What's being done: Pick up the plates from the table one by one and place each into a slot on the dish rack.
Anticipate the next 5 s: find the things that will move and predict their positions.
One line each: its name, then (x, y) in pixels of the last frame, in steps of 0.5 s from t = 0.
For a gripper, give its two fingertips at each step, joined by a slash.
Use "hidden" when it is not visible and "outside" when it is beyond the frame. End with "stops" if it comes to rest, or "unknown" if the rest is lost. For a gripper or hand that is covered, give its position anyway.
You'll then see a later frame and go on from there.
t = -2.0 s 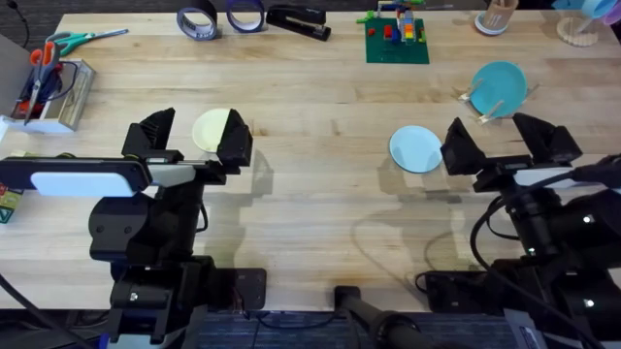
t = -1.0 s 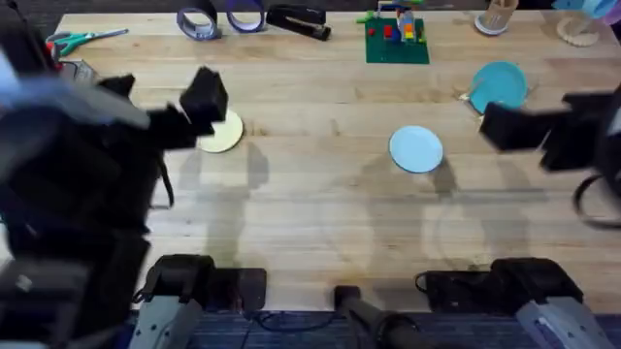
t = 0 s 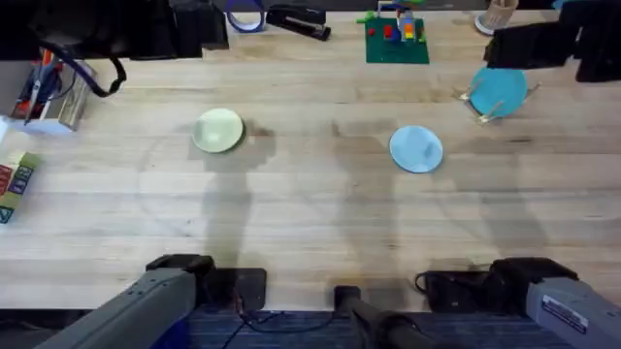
robot's left gripper: (140, 42)/(206, 38) (144, 43)/(210, 43) (135, 64)/(162, 53) (176, 88)/(176, 88) (186, 85)/(186, 85) (184, 95)/(184, 95) (188, 101)/(188, 101) (193, 110)/(193, 110) (201, 119)/(201, 119) stops
robot's right gripper: (494, 53)/(560, 48) (495, 47)/(562, 43) (495, 47)/(562, 42) (495, 47)/(562, 42) (495, 46)/(562, 42) (495, 46)/(562, 42) (495, 46)/(562, 42) (495, 46)/(562, 42) (495, 45)/(562, 41) (492, 43)/(555, 44) (395, 37)/(430, 61)

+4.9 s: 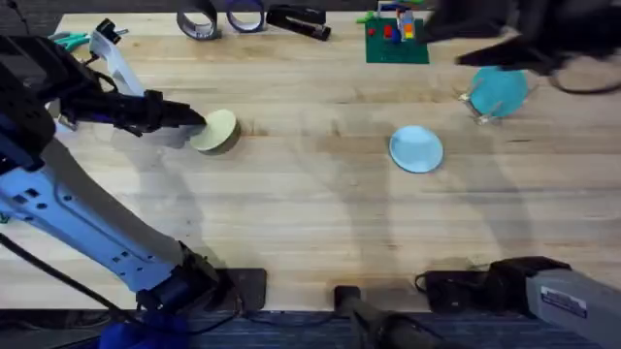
robot's right gripper: (422, 38)/(460, 58) (291, 49)/(327, 76) (251, 81)/(289, 108) (215, 110)/(255, 125) (196, 109)/(239, 121) (207, 113)/(248, 128) (207, 108)/(245, 123) (204, 105)/(242, 121) (197, 107)/(235, 125) (197, 113)/(229, 127) (210, 121)/(227, 129)

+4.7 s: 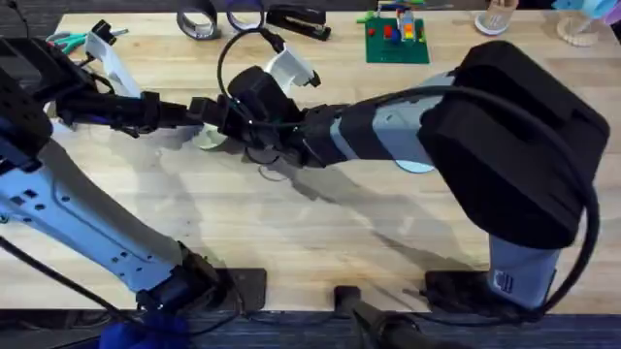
pale yellow plate: (213, 128) (213, 127) (214, 122) (216, 112) (278, 70) (380, 7) (530, 1) (585, 3) (596, 3) (607, 3) (608, 3)
robot's left gripper: (199, 120)/(199, 120) (199, 120)/(199, 120) (198, 118)/(198, 118) (186, 82)/(186, 82) (170, 41)/(170, 41) (162, 16)/(182, 24) (151, 12)/(193, 29) stops
robot's right gripper: (200, 115)/(229, 128) (213, 123)/(226, 129) (223, 124)/(223, 124) (221, 117)/(221, 117) (266, 62)/(266, 62) outside outside outside outside outside outside

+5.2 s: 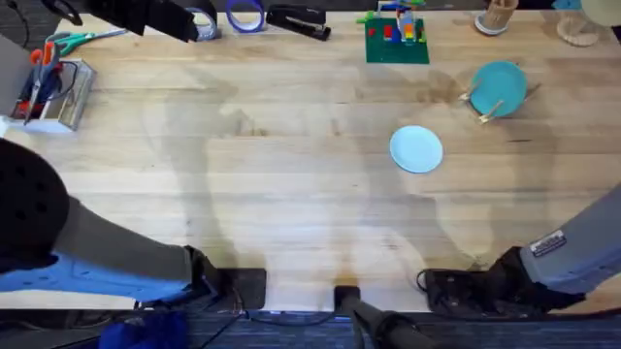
pale yellow plate: (608, 3) (593, 19) (578, 36) (574, 42) (574, 47) (566, 51) (556, 56) (549, 61) (543, 67) (538, 72) (534, 76)
robot's right gripper: outside outside (598, 16)/(598, 15) (585, 32)/(585, 32) (590, 35)/(590, 34) (575, 45)/(575, 45) (568, 46)/(568, 46) (563, 46)/(563, 46) (565, 46)/(565, 46) (549, 59)/(549, 59) (540, 66)/(540, 66)

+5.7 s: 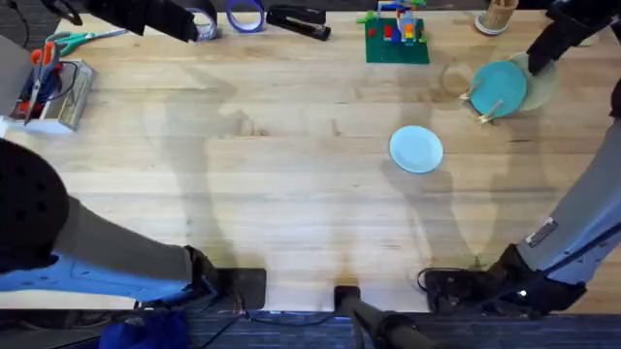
pale yellow plate: (529, 81) (514, 85) stops
robot's left gripper: (151, 12)/(193, 29) (151, 12)/(193, 29) (151, 12)/(193, 29) (151, 12)/(193, 29) (151, 12)/(193, 29) (151, 12)/(193, 29) (151, 12)/(193, 29) (151, 12)/(193, 29) (151, 12)/(193, 29) (151, 11)/(193, 28) (195, 21)/(238, 29)
robot's right gripper: (536, 70)/(537, 70) (535, 71)/(539, 68) (535, 71)/(539, 68) (550, 57)/(559, 52) (593, 26)/outside (596, 13)/outside outside outside outside outside outside

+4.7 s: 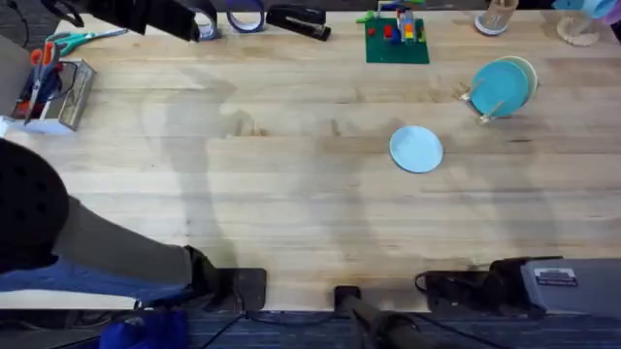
robot's left gripper: (153, 16)/(195, 30) (257, 32)/(301, 45) (340, 66)/(396, 71) (388, 91)/(397, 90) (419, 99)/(419, 99) (427, 128)/(427, 128) (420, 128)/(420, 128) (419, 118)/(419, 118) (413, 122)/(413, 122) (403, 136)/(403, 136) (396, 150)/(396, 150)

